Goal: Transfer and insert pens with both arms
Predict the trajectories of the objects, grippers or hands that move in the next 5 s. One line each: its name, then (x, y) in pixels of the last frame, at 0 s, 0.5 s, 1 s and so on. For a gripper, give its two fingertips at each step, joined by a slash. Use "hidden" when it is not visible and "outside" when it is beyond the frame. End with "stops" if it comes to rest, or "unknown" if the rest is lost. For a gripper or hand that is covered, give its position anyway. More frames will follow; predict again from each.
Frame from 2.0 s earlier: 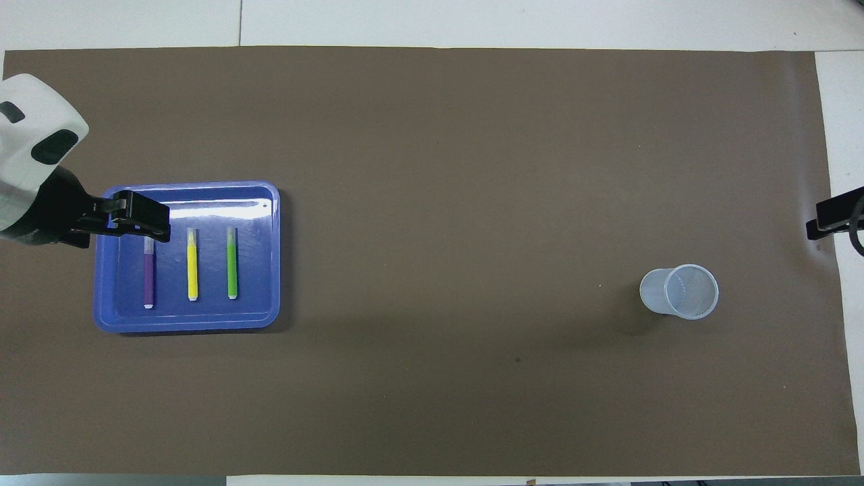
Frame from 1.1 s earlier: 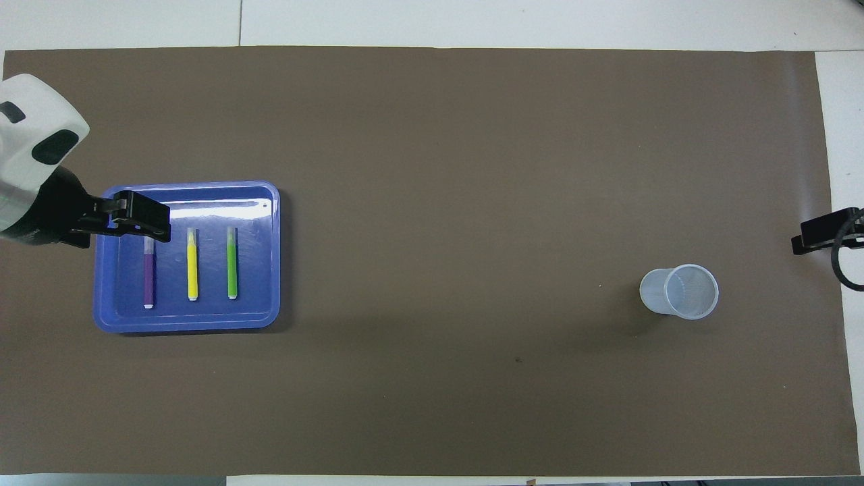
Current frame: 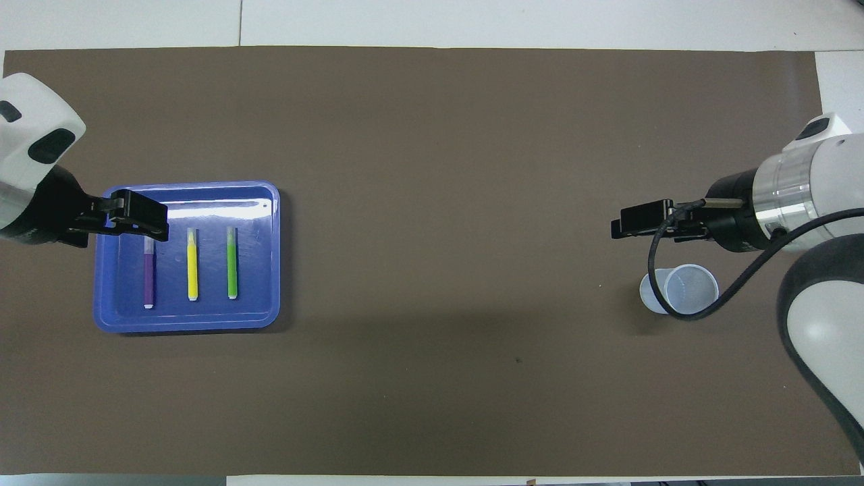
purple pen: (149, 271) (149, 271) (149, 271) (149, 271) (149, 271) (149, 271) (150, 271) (150, 269) (149, 258) (238, 240) (332, 224)
robot's left gripper: (161, 231)/(85, 238) (145, 231)/(73, 235) (127, 250)/(68, 248) (154, 268)/(105, 263) (166, 266)/(123, 261) (173, 262)/(137, 258) (157, 258)/(147, 257) (157, 255)/(148, 254) (155, 240)/(146, 239) (225, 219)/(216, 225) (325, 209)/(321, 220)
robot's right gripper: (676, 233)/(617, 230) (593, 255)/(543, 240) (566, 258)/(523, 236) (535, 257)/(501, 226) (503, 249)/(470, 216) (484, 255)/(449, 224) (476, 260)/(440, 231) (470, 262)/(437, 229) (472, 259)/(438, 229) (472, 259)/(438, 229) (458, 263)/(422, 234)

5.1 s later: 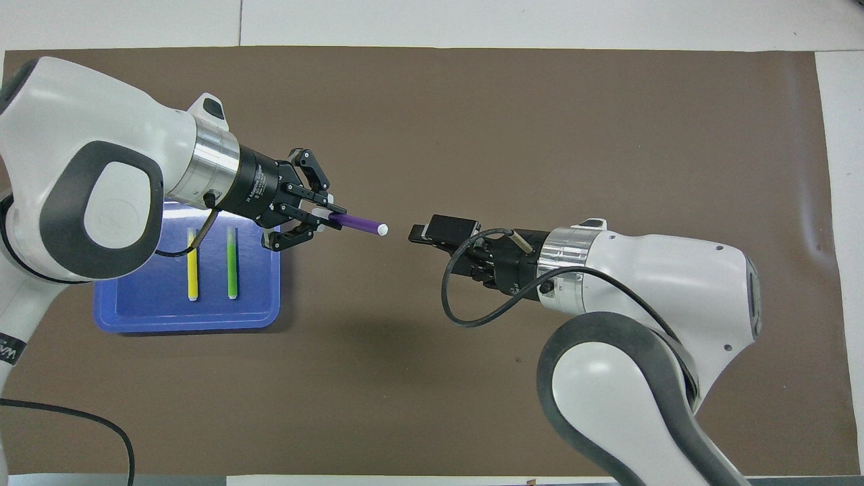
purple pen: (350, 221) (377, 231) (384, 235) (382, 231) (402, 233) (496, 247) (662, 276) (700, 287) (698, 292) (685, 290) (677, 287)
robot's left gripper: (338, 211)/(335, 222) (372, 224)/(369, 236) (372, 224)/(370, 235) (371, 222)/(369, 233) (373, 214)/(367, 238) (318, 180)/(297, 240) (213, 201)/(170, 235) (190, 232)/(140, 233) (203, 246)/(160, 244) (202, 248)/(169, 246) (198, 248)/(183, 247)
robot's right gripper: (450, 263)/(414, 234) (433, 255)/(395, 225) (420, 246)/(390, 223) (408, 237)/(397, 228) (408, 236)/(401, 230) (526, 247)/(518, 243) (703, 265)/(692, 268) (733, 272)/(723, 276) (718, 280)/(708, 283) (725, 278)/(699, 286) (708, 260)/(675, 267)

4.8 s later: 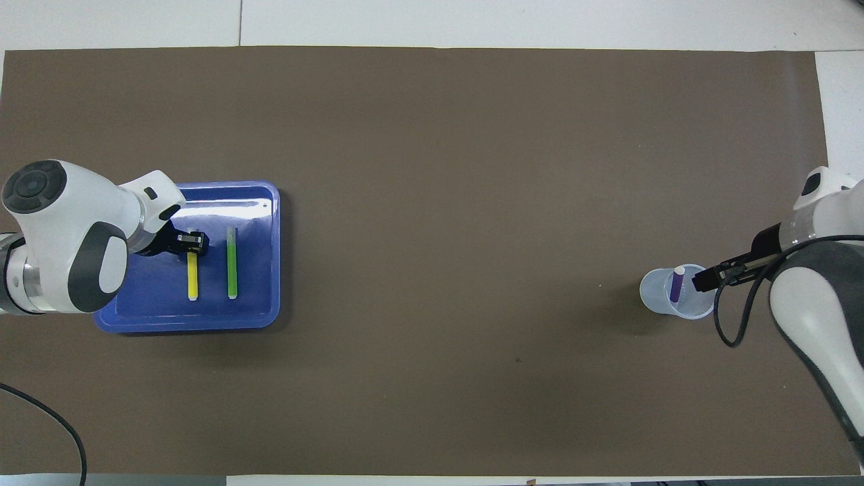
yellow pen: (192, 265) (191, 265) (182, 259) (206, 243) (303, 225) (358, 227) (392, 237) (402, 241) (400, 237) (424, 244) (511, 274)
robot's left gripper: (202, 249)/(176, 248) (195, 248)/(187, 247) (190, 246)/(181, 245) (199, 221)/(190, 223) (292, 211)/(286, 220) (343, 213)/(341, 224) (376, 231)/(375, 242) (387, 233)/(386, 245) (381, 226)/(380, 237) (384, 224)/(383, 243) (347, 191)/(334, 254)
robot's right gripper: (735, 272)/(699, 283) (641, 247)/(612, 240) (538, 236)/(506, 206) (477, 255)/(443, 218) (469, 261)/(436, 220) (456, 250)/(424, 216) (443, 246)/(412, 214) (429, 241)/(401, 215) (419, 233)/(410, 224) (423, 235)/(415, 228) (549, 267)/(540, 263)

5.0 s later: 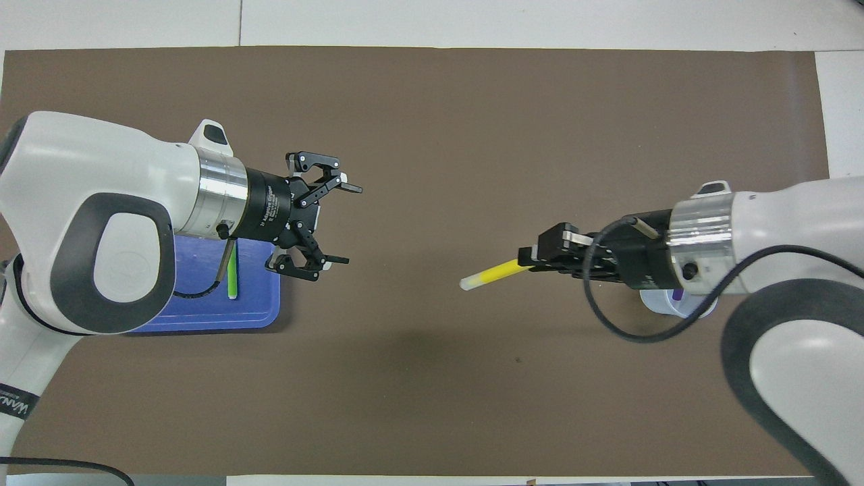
yellow pen: (498, 273) (656, 284) (711, 289) (703, 292) (692, 290) (684, 285) (684, 285) (684, 285) hidden hidden (684, 285)
green pen: (232, 263) (232, 263) (232, 263) (232, 263) (232, 263) (233, 263) (233, 262) (221, 250) (273, 237) (335, 230) (373, 233)
robot's left gripper: (353, 190)/(342, 254) (282, 207)/(245, 252) (233, 238)/(182, 249) (246, 252)/(201, 253) (256, 258)/(219, 256) (249, 258)/(223, 257) (238, 256)/(230, 255) (223, 241)/(214, 242) (278, 226)/(271, 233) (333, 222)/(329, 232) (371, 227)/(368, 238)
robot's right gripper: (530, 262)/(521, 258) (719, 278)/(708, 281) (719, 276)/(708, 280) (723, 273)/(713, 278) (717, 282)/(704, 289) (726, 266)/(680, 288) (659, 254)/(618, 266) (562, 266)/(524, 240) (482, 253)/(450, 211) (462, 253)/(430, 213) (429, 250)/(399, 220)

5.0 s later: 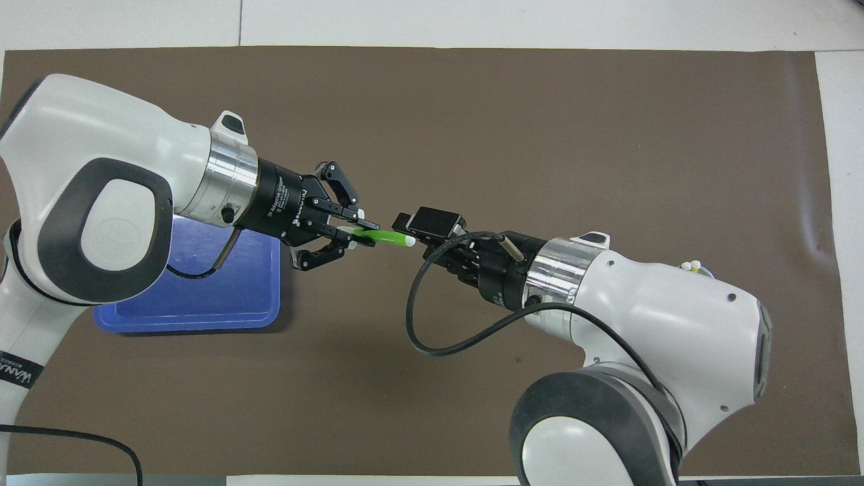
green pen: (375, 234) (378, 233) (380, 230) (381, 229) (381, 236) (466, 254) (611, 267) (682, 272) (688, 278) (684, 280) (679, 281)
robot's left gripper: (372, 227)/(369, 239) (373, 225)/(370, 237) (375, 224)/(373, 235) (375, 222)/(373, 234) (376, 219)/(373, 235) (341, 181)/(323, 244) (296, 182)/(264, 236) (290, 186)/(249, 232) (237, 201)/(175, 221) (196, 221)/(128, 226) (170, 242)/(99, 242)
robot's right gripper: (428, 250)/(398, 221) (420, 244)/(401, 225) (418, 244)/(399, 227) (410, 238)/(404, 232) (410, 240)/(403, 233) (466, 256)/(459, 252) (671, 260)/(661, 263) (706, 263)/(697, 268) (717, 262)/(708, 267) (737, 245)/(706, 262) (857, 230)/(782, 253)

